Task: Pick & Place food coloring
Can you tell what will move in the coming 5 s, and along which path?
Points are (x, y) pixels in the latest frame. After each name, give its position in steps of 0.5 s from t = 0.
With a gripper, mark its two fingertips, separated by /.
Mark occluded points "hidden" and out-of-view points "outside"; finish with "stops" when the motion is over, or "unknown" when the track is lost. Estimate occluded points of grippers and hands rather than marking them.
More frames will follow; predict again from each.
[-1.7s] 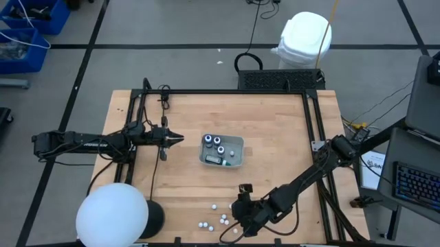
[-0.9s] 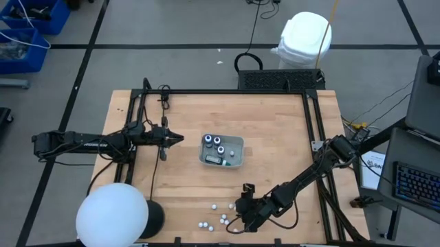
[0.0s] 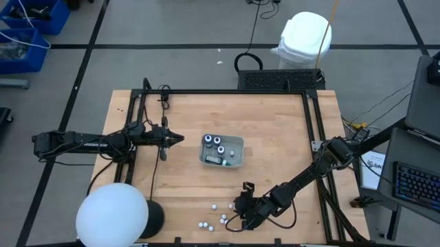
small white-capped food coloring bottle: (235, 208) (237, 202) (237, 183) (233, 142) (233, 143) (225, 145) stops
robot's right gripper: (233, 210)/(234, 202) (235, 209)/(235, 207) (235, 176)/(236, 173) (231, 142)/(232, 140) (231, 142)/(232, 140) (227, 143)/(228, 142) (227, 145)/(228, 143) (226, 146)/(227, 144) (226, 146)/(228, 142) (228, 139)/(229, 135) (230, 193)/(230, 188)

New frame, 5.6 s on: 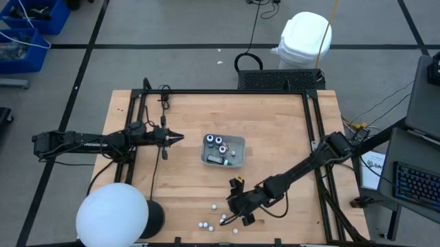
green food coloring bottle: hidden hidden hidden hidden (233, 154) (229, 154) (224, 154) (219, 158) (219, 158) (220, 158) (223, 158)
robot's right gripper: (230, 208)/(227, 199) (228, 210)/(226, 203) (230, 209)/(228, 204) (232, 202)/(232, 199) (233, 150)/(234, 148) (231, 146)/(231, 144) (230, 149)/(230, 146) (227, 157)/(227, 154) (227, 158)/(227, 155) stops

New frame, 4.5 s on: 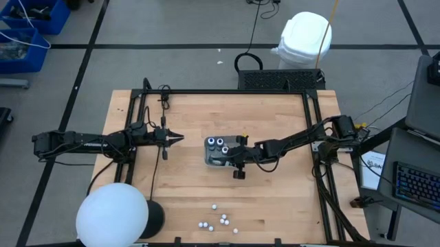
yellow food coloring bottle: (235, 231) (235, 231) (235, 231) hidden hidden (235, 231) (235, 231) (235, 231) (235, 231) (239, 218) (238, 177)
robot's right gripper: (228, 160)/(228, 158) (228, 161)/(228, 157) (228, 159)/(228, 154) (225, 196)/(224, 191) (227, 227)/(226, 223) (236, 234)/(234, 225) (236, 236)/(234, 227) (235, 235)/(233, 227) (235, 233)/(234, 229) (236, 231)/(236, 229) (240, 174)/(241, 172)

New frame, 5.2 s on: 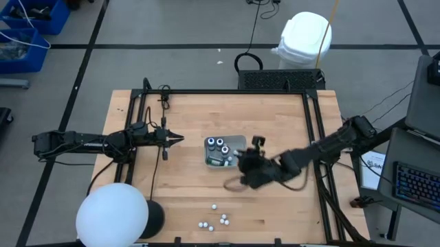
yellow food coloring bottle: (236, 153) (226, 149) (225, 148) (226, 149) (226, 148) (227, 147) (229, 145) stops
robot's left gripper: (185, 137)/(185, 139) (185, 137)/(185, 139) (185, 137)/(185, 139) (185, 137)/(185, 139) (185, 137)/(185, 139) (185, 137)/(185, 139) (185, 137)/(185, 139) (185, 137)/(185, 139) (185, 137)/(185, 139) (185, 135)/(185, 137) (183, 127)/(184, 128)
robot's right gripper: (237, 154)/(238, 152) (234, 143)/(235, 142) (236, 143)/(237, 142) (236, 144)/(237, 143) (237, 143)/(237, 142) (237, 141)/(238, 139) (237, 140)/(238, 139) (236, 141)/(239, 138) (236, 147)/(237, 145) (250, 142)/(250, 142) (256, 140)/(256, 140)

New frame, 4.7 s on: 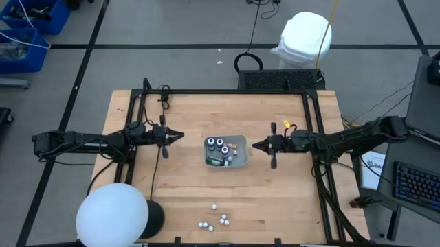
robot's left gripper: (185, 134)/(185, 136) (183, 128)/(184, 130) (199, 150)/(199, 151) (217, 170)/(217, 170) (218, 199)/(218, 200) (219, 202)/(218, 209) (218, 203)/(216, 214) (217, 203)/(215, 213) stops
robot's right gripper: (252, 144)/(252, 144) (259, 139)/(259, 139) stops

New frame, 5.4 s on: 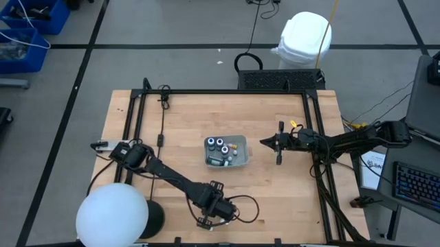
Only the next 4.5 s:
robot's left gripper: (214, 204)/(213, 208) (234, 181)/(234, 184) (245, 147)/(245, 150) (244, 147)/(244, 150) (241, 151)/(241, 154) (243, 150)/(243, 156) (239, 141)/(237, 149) (221, 140)/(221, 140) (201, 146)/(201, 146) (201, 144)/(201, 145)

